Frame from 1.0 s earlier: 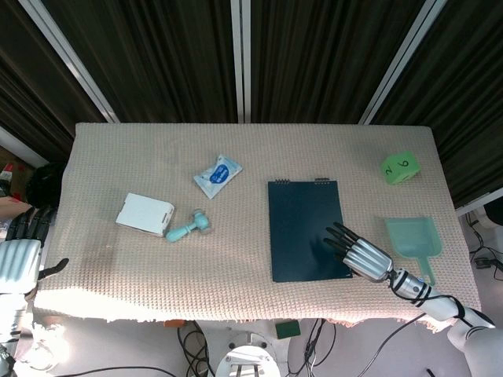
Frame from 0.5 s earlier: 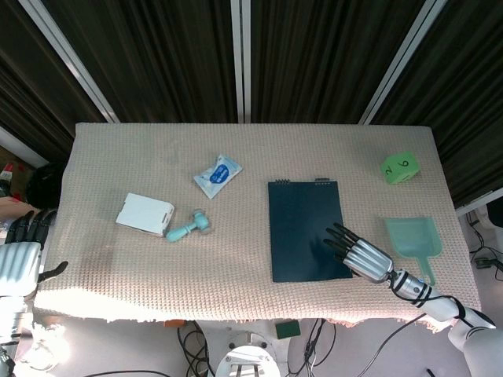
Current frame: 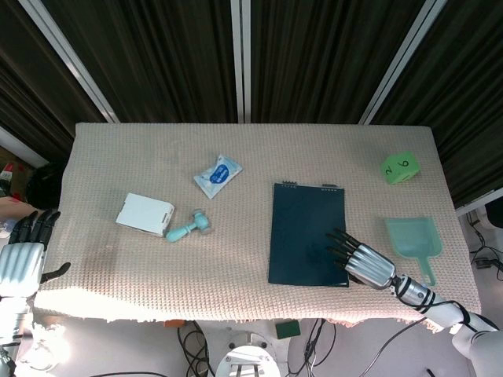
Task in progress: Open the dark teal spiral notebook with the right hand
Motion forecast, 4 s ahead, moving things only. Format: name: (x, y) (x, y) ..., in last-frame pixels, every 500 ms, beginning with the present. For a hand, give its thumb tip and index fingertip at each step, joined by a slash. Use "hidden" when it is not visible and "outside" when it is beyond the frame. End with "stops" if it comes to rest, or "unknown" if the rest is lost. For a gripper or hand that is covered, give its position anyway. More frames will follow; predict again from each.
dark teal spiral notebook: (308, 234) (312, 242) (316, 255) (317, 249) (321, 221) (324, 213) stops
left robot hand: (69, 264)/(59, 212) (70, 267)/(61, 214) (67, 268)/(55, 216) (64, 268)/(52, 215) (60, 266)/(47, 214) (57, 266)/(44, 214) (58, 265)/(44, 214) (37, 272)/(22, 220) outside
right robot hand: (343, 273)/(334, 262) (343, 282)/(336, 271) (343, 277)/(339, 265) (345, 210)/(345, 194) (359, 144)/(365, 128) (369, 134)/(378, 122) (373, 139)/(395, 107) (378, 187)/(390, 141) (420, 253)/(430, 205)

